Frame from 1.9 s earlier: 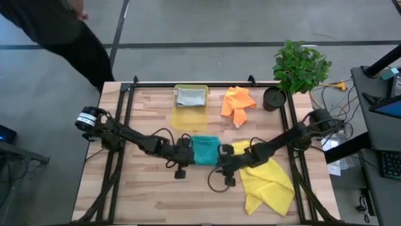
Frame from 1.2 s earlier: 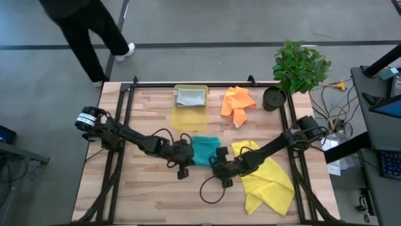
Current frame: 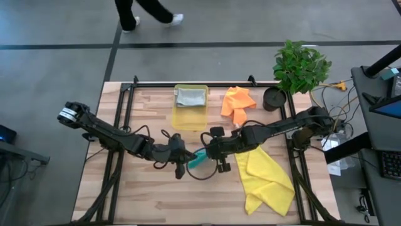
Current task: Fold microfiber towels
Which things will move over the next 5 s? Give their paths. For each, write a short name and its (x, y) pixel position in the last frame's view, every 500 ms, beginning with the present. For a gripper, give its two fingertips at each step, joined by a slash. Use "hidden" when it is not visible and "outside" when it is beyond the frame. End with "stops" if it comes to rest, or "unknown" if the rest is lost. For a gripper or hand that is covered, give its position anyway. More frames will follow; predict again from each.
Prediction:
teal microfiber towel: (199, 157) (198, 155) (197, 153) (194, 147) (189, 112) (191, 103) (192, 96) (192, 105) (192, 115) stops
robot's left gripper: (197, 157)/(197, 157) (197, 145)/(199, 154) (193, 152)/(193, 158) (185, 143)/(185, 143) (179, 108)/(179, 108) (183, 86)/(183, 86) (180, 92)/(180, 92) (180, 108)/(180, 108) (181, 122)/(181, 122) (181, 117)/(181, 117) (183, 112)/(183, 113)
robot's right gripper: (209, 152)/(209, 152) (205, 148)/(205, 148) (205, 146)/(205, 146) (203, 137)/(203, 137) (200, 102)/(200, 102) (205, 81)/(205, 81) (203, 91)/(203, 91) (203, 107)/(203, 107) (201, 121)/(201, 121) (202, 115)/(202, 115) (202, 110)/(202, 110)

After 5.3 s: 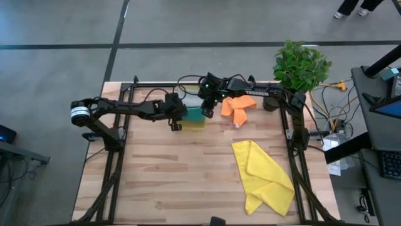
robot's left gripper: (183, 110)/(183, 112) (180, 101)/(181, 106) (181, 106)/(181, 106) (172, 104)/(172, 104) (172, 134)/(172, 134) (179, 143)/(179, 143) (189, 142)/(189, 142) (190, 139)/(190, 139) (190, 138)/(190, 138) (190, 138)/(190, 138) (189, 142)/(189, 142)
robot's right gripper: (202, 107)/(202, 105) (199, 111)/(199, 107) (200, 112)/(200, 112) (204, 105)/(204, 105) (230, 122)/(230, 122) (242, 110)/(245, 112) (248, 99)/(250, 106) (251, 103)/(252, 109) (250, 99)/(250, 106) (247, 99)/(247, 99) (231, 91)/(231, 91)

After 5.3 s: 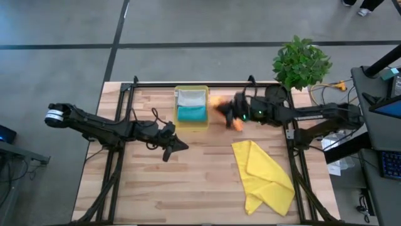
orange microfiber towel: (229, 110) (226, 136) (224, 156) (225, 157) (226, 158) (226, 158) (226, 158) (226, 158) (225, 159) (225, 159) (228, 161)
robot's left gripper: (189, 147)/(189, 147) (191, 148)/(191, 148) (208, 153)/(208, 153) (214, 160)/(214, 164) (216, 155)/(215, 163) (217, 155)/(216, 162) (215, 153)/(215, 159) (214, 153)/(214, 153) (205, 160)/(205, 160) (200, 168)/(200, 168) (203, 170)/(203, 170)
robot's right gripper: (214, 105)/(214, 105) (232, 164)/(232, 164) (255, 184)/(255, 184) (254, 186)/(254, 186) (247, 177)/(247, 177) (245, 176)/(245, 176) (244, 177)/(244, 177) (244, 176)/(244, 176) (247, 179)/(247, 178) (229, 177)/(230, 169) (210, 170)/(210, 163)

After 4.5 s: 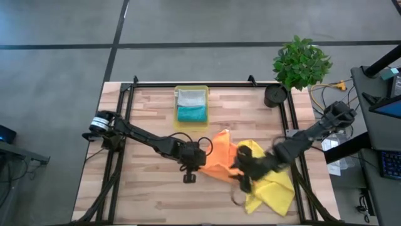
orange microfiber towel: (225, 159) (228, 161) (228, 162) (228, 162) (229, 161) (231, 162) (232, 163) (234, 164) (230, 163) (222, 162) (215, 162)
robot's left gripper: (200, 168)/(200, 168) (203, 170)/(203, 170) (195, 169)/(195, 169) (194, 168)/(194, 168) (195, 168)/(195, 168) (194, 168)/(194, 168) (194, 167)/(194, 167) (193, 167)/(193, 167) (194, 156)/(194, 156) (195, 139)/(195, 139) (195, 138)/(195, 138)
robot's right gripper: (229, 177)/(230, 169) (210, 170)/(210, 163) (218, 176)/(217, 170) (218, 171)/(217, 166) (232, 169)/(232, 165) (238, 169)/(238, 165) (244, 172)/(244, 169) (245, 172)/(245, 172) (243, 168)/(243, 168) (243, 135)/(243, 135) (230, 137)/(230, 137)

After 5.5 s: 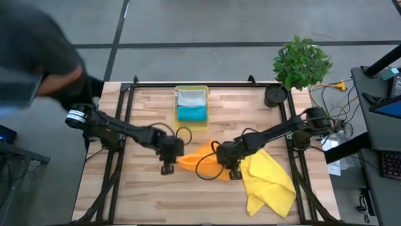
orange microfiber towel: (207, 162) (207, 164) (208, 164) (208, 164) (209, 164) (211, 159) (214, 154) (216, 159) (217, 163) (219, 165) (222, 169)
robot's left gripper: (176, 163)/(176, 163) (176, 170)/(176, 170) (176, 170)/(176, 170) (177, 170)/(177, 170) (177, 170)/(177, 170) (179, 166)/(179, 166) (170, 135)/(170, 135) (171, 127)/(171, 127) (214, 155)/(214, 155) (225, 175)/(225, 175) (228, 171)/(224, 178)
robot's right gripper: (225, 168)/(225, 168) (225, 173)/(225, 173) (225, 173)/(225, 173) (226, 174)/(225, 172) (226, 173)/(225, 172) (229, 161)/(229, 161) (239, 133)/(239, 133) (232, 121)/(232, 121) (227, 167)/(227, 167) (226, 168)/(226, 168) (233, 178)/(233, 178)

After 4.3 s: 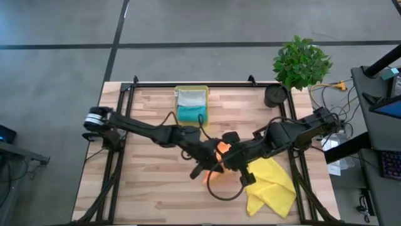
orange microfiber towel: (217, 164) (222, 167) (223, 172) (221, 173) (222, 172) (221, 175) (220, 177) (216, 172) (209, 153) (203, 121) (200, 112)
robot's left gripper: (223, 171)/(223, 171) (226, 172)/(224, 176) (230, 173)/(225, 181) (228, 179)/(223, 186) (225, 182)/(219, 188) (217, 191)/(211, 195) (210, 194)/(206, 197) (206, 189)/(202, 191) (192, 149)/(192, 150) (167, 95)/(167, 95) (179, 133)/(179, 133)
robot's right gripper: (224, 166)/(224, 166) (232, 178)/(232, 178) (232, 178)/(232, 178) (228, 174)/(228, 174) (229, 166)/(229, 166) (235, 153)/(235, 153) (248, 138)/(248, 138) (245, 149)/(245, 149) (245, 143)/(245, 143) (247, 95)/(247, 95) (228, 134)/(228, 134)

